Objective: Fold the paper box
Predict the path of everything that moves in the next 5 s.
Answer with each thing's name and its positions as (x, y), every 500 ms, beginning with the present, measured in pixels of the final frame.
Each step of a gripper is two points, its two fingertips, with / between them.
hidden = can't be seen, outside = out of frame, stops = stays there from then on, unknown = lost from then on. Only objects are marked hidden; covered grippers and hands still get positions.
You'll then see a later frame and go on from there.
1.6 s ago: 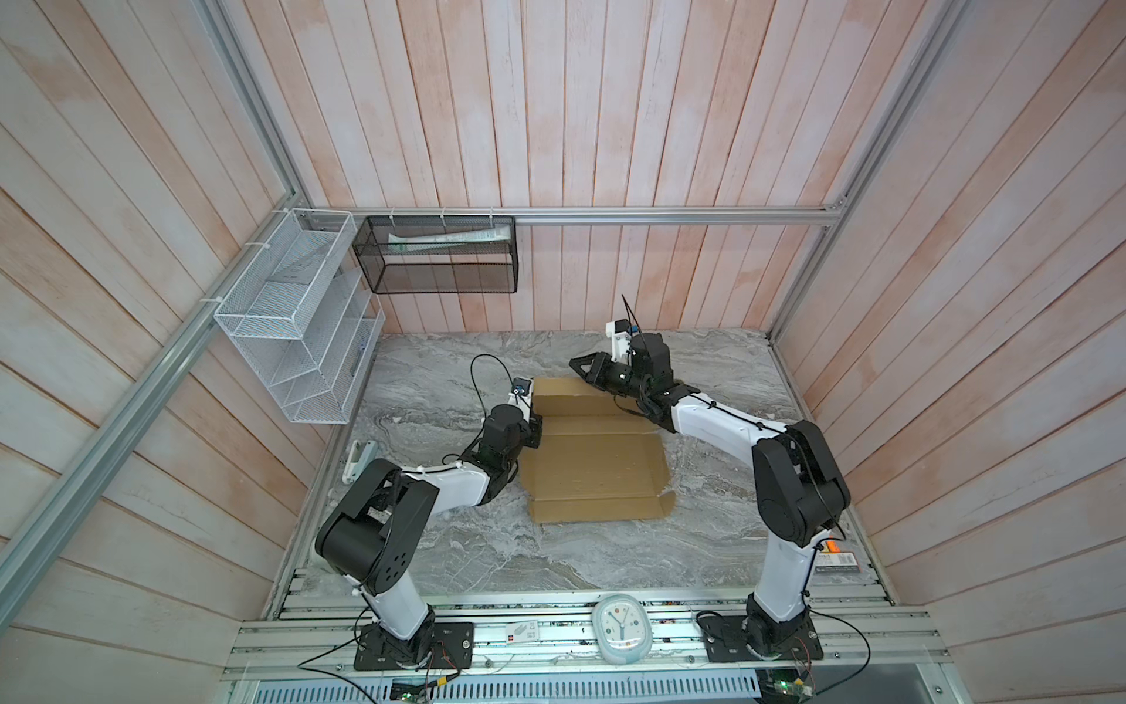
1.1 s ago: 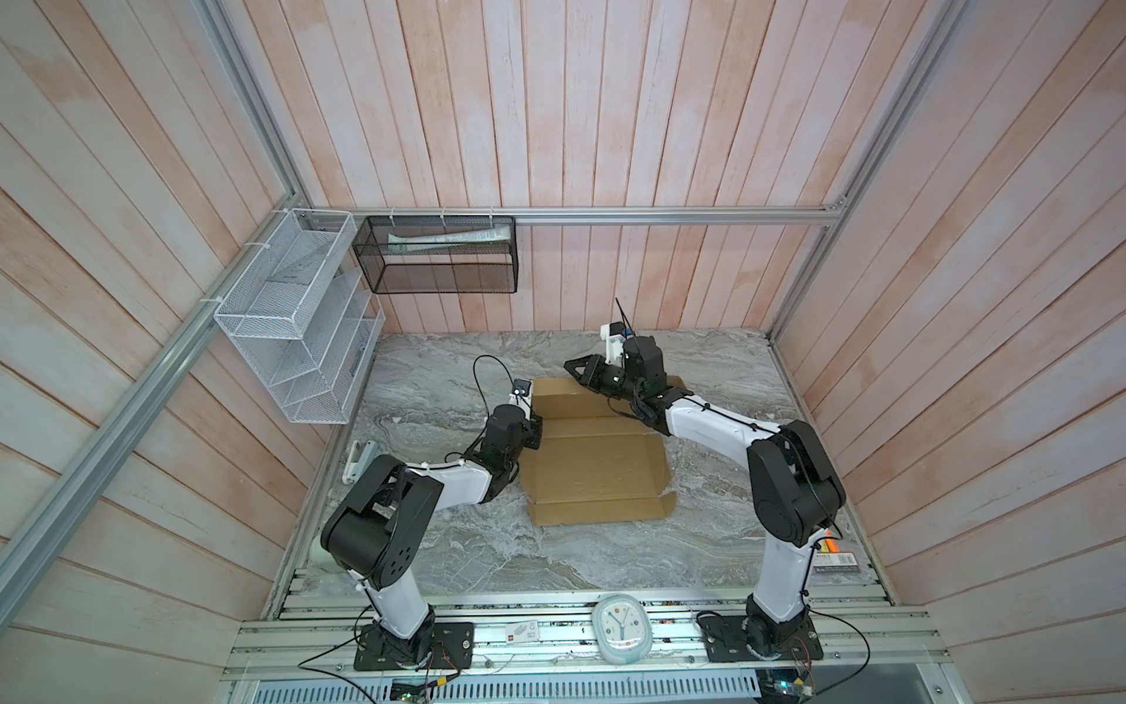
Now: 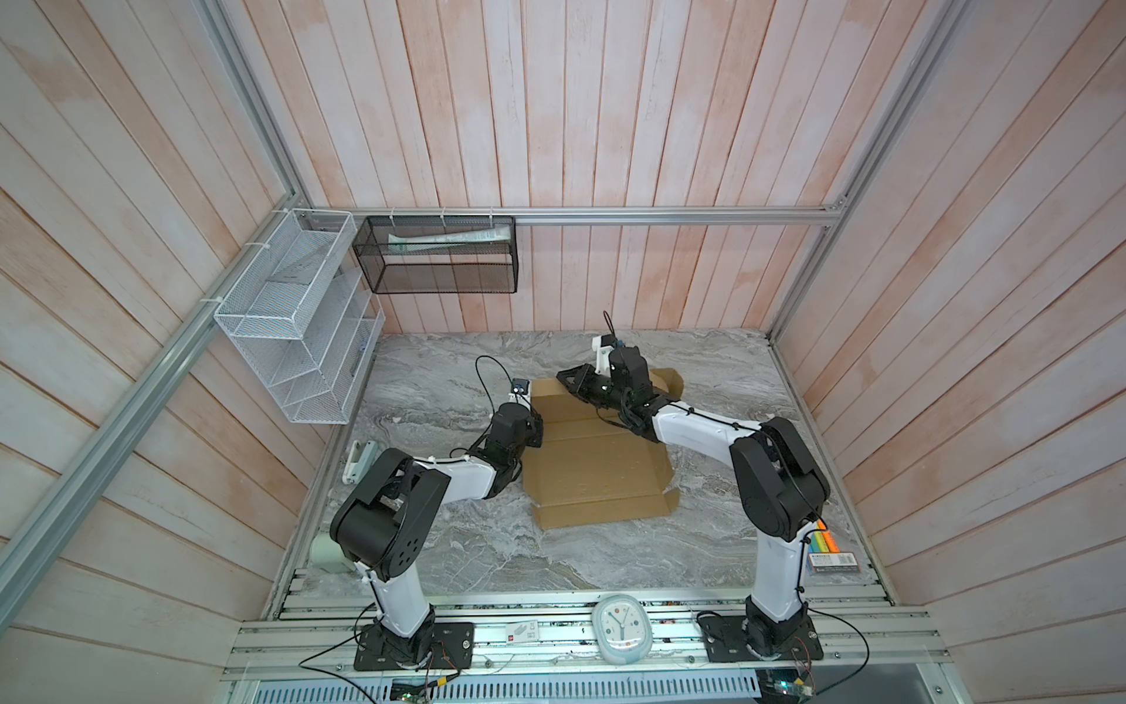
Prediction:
robot's right gripper: (557, 375)/(560, 377) (558, 375)/(560, 377) (558, 375)/(560, 376) (558, 375)/(560, 376) (560, 374)/(562, 375) (561, 373)/(563, 375) (560, 373)/(563, 375) (560, 373)/(563, 375) (558, 370)/(564, 375) (557, 368)/(566, 374) (579, 356)/(593, 362)

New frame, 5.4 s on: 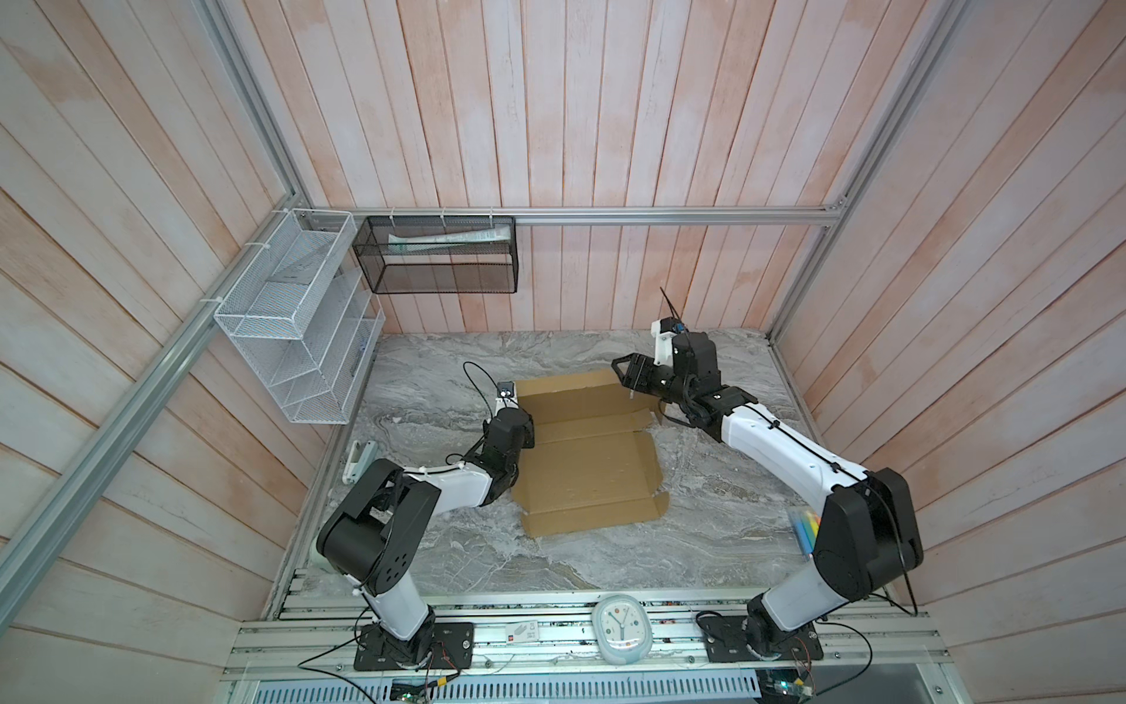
robot's right gripper: (613, 363)/(632, 368) (633, 366)/(656, 371) (629, 370)/(650, 375) (624, 380)/(644, 384) (613, 380)/(629, 385) (620, 386)/(638, 391) (616, 406)/(638, 407) (618, 419)/(640, 420) (622, 418)/(645, 420) stops

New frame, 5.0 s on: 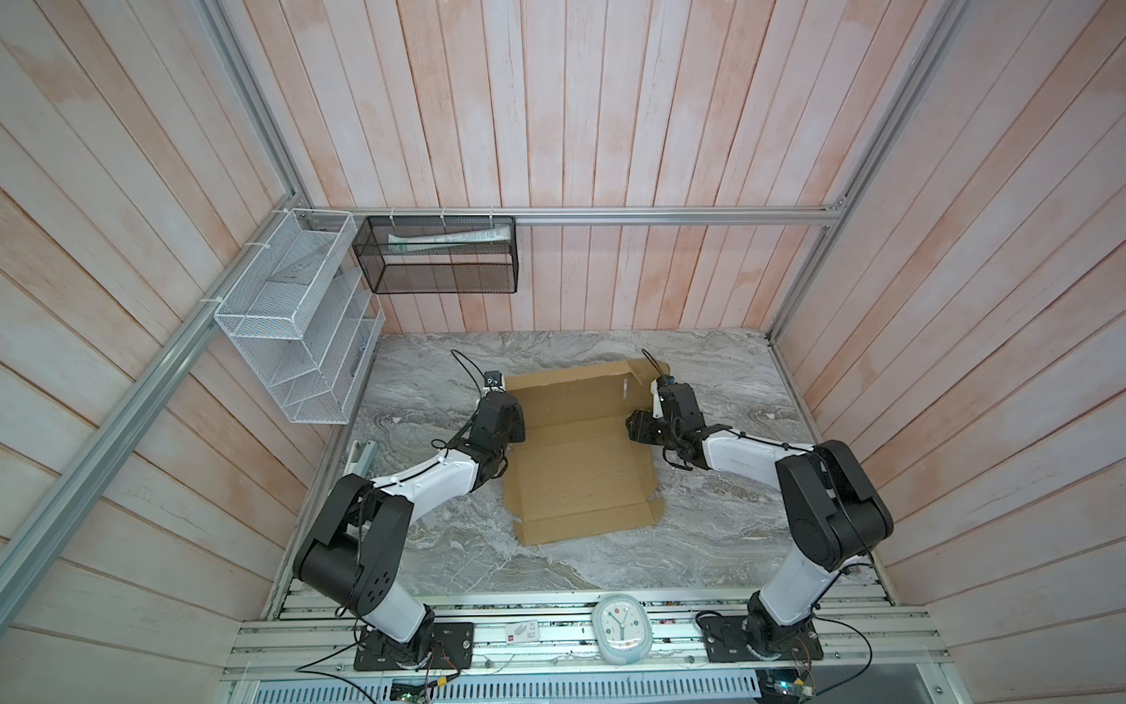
robot's right gripper: (627, 422)/(650, 425) (619, 419)/(640, 422) (606, 421)/(625, 422) (602, 419)/(621, 419) (610, 422)/(631, 421) (629, 452)/(643, 452) (637, 469)/(651, 470) (635, 462)/(649, 463) (670, 420)/(685, 423) (711, 403)/(727, 409) (690, 386)/(707, 387)

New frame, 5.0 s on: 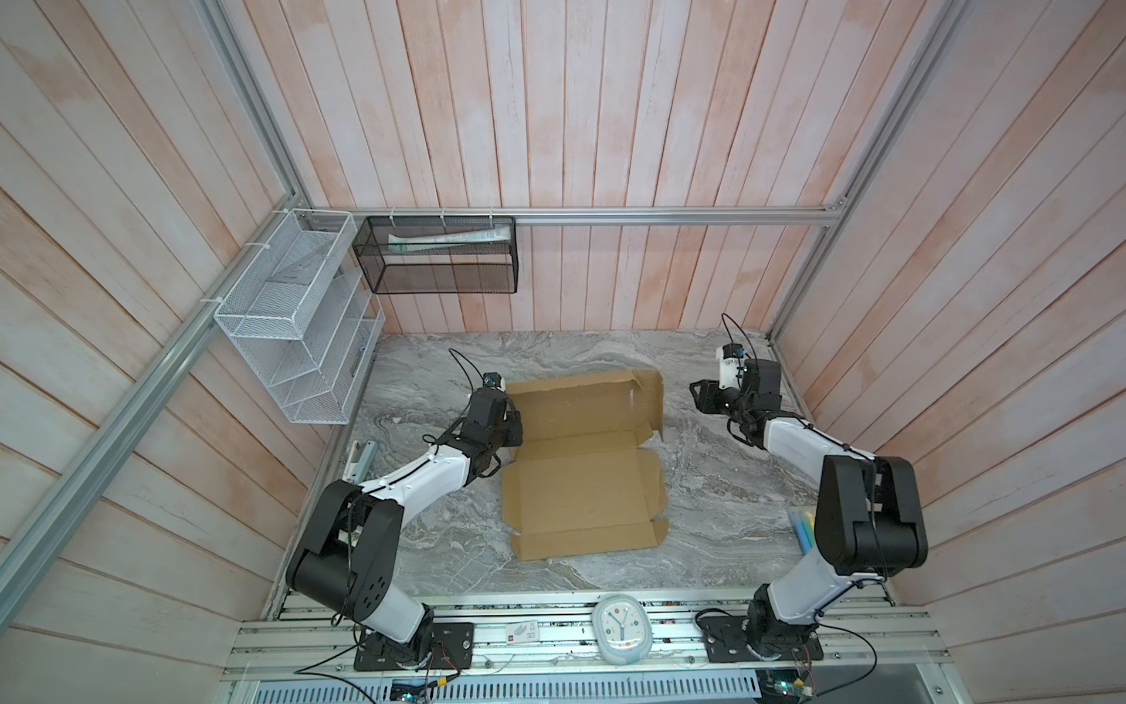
robot's right gripper: (690, 386)/(707, 387) (667, 397)/(680, 395) (654, 405)/(666, 402) (650, 410)/(661, 406) (644, 411)/(655, 406) (640, 414)/(650, 410) (632, 418)/(641, 413) (628, 423)/(638, 417) stops

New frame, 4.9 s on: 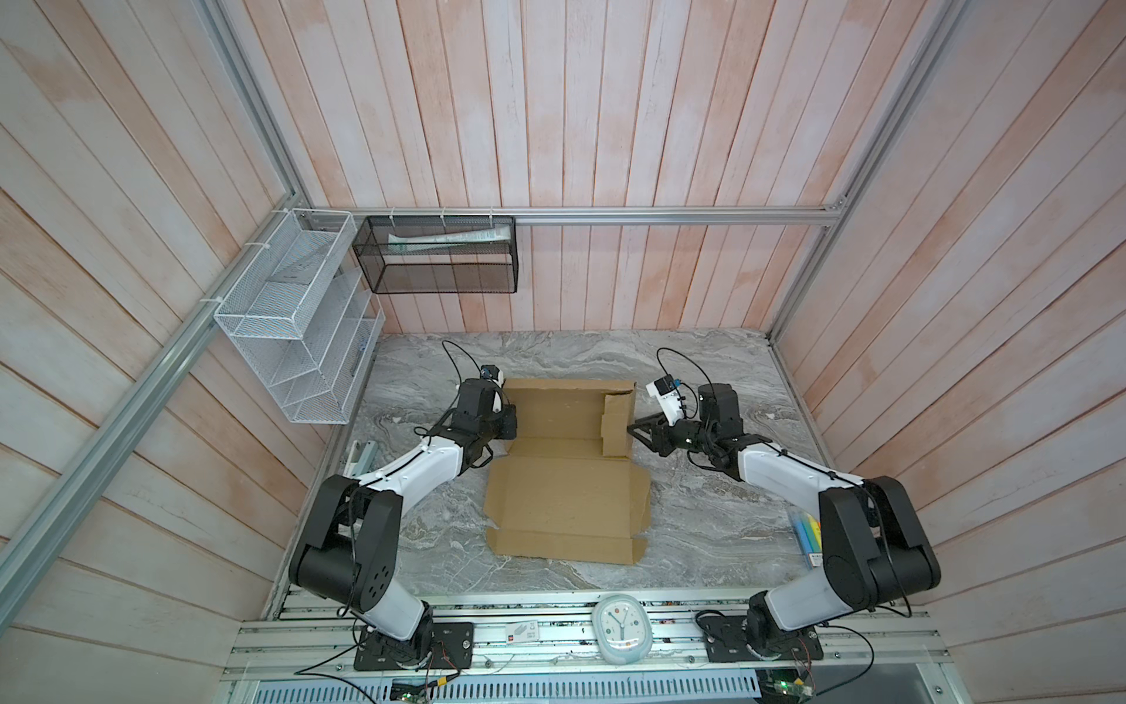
robot's right gripper: (628, 429)/(635, 425) (635, 425)/(642, 421) (634, 429)/(643, 423) (635, 431)/(646, 424) (633, 424)/(644, 418) (620, 416)/(633, 411) (622, 406)/(636, 404) stops

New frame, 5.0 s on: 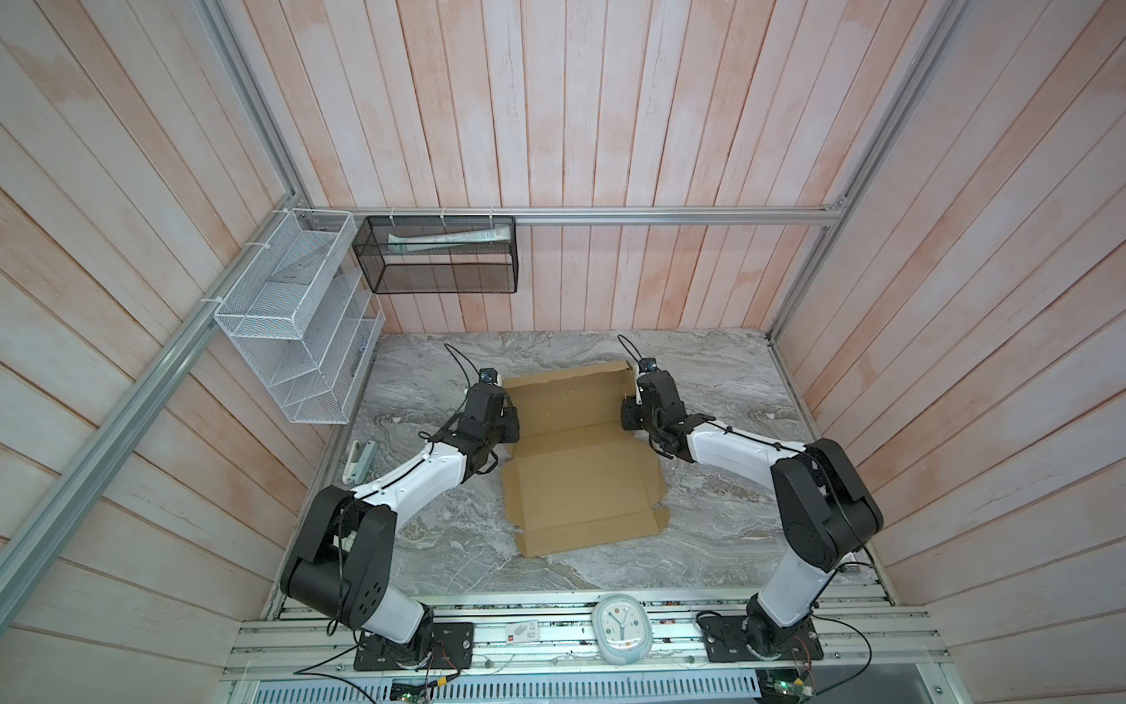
robot's right gripper: (626, 403)/(636, 402) (625, 390)/(639, 389) (623, 384)/(639, 383) (622, 376)/(638, 375) (625, 374)/(632, 374) (622, 381)/(635, 381) (625, 396)/(639, 396) (620, 388)/(640, 387) (622, 375)/(639, 374) stops

